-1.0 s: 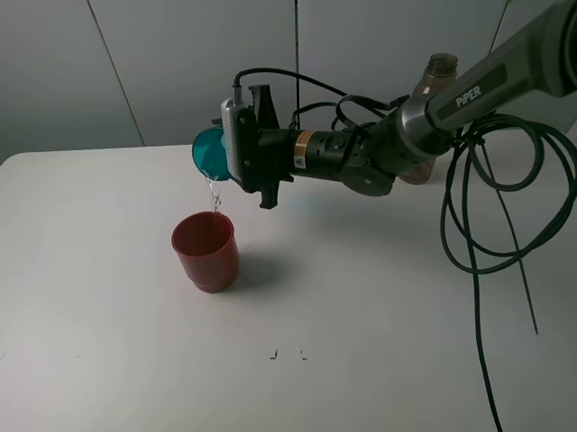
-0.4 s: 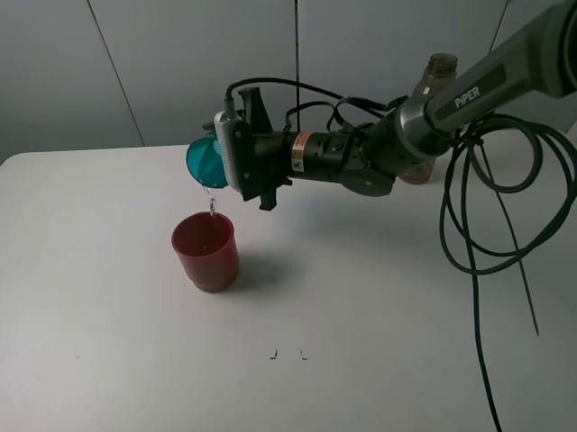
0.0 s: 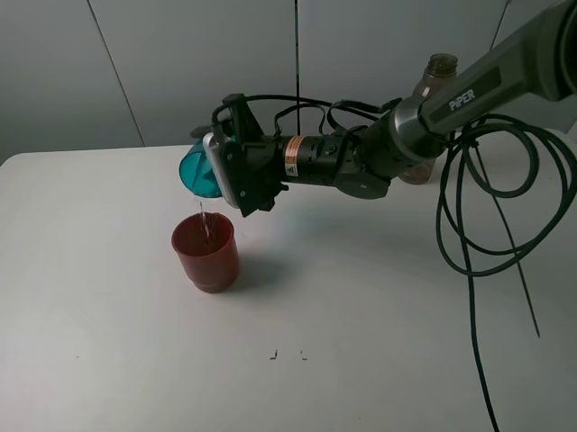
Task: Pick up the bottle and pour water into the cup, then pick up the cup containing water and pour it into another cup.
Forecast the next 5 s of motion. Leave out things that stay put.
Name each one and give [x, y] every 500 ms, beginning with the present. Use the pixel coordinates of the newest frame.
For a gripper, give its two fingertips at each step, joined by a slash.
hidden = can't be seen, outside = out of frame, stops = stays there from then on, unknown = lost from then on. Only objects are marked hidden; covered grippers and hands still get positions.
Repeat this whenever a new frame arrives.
teal translucent cup: [207, 168] [208, 167] [208, 169] [208, 171] [206, 163] [219, 113] [271, 111] [327, 156] [351, 173] [356, 174] [355, 185]
black robot gripper: [223, 177]/[191, 133] [228, 172]/[188, 135] [230, 170]/[186, 137] [231, 170]/[184, 141] [220, 172]/[191, 128] [212, 138]/[232, 101] [248, 136]/[291, 117] [300, 175]/[346, 164] [322, 187]/[369, 178] [326, 184]/[372, 175] [327, 195]/[373, 185]

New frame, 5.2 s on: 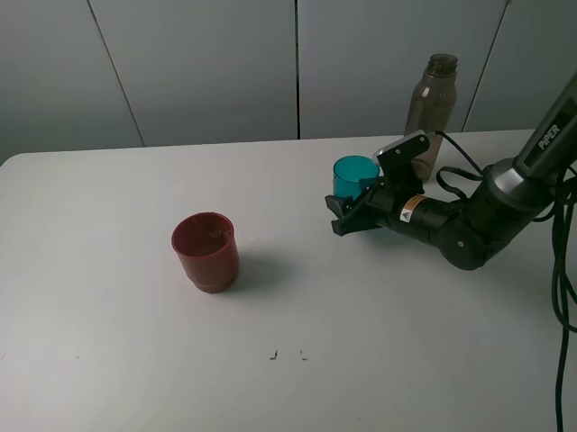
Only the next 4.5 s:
black robot gripper: [327, 200]/[373, 190] [326, 207]/[376, 191] [323, 219]/[381, 193] [358, 224]/[377, 209] [453, 187]/[453, 175] outside outside outside outside outside

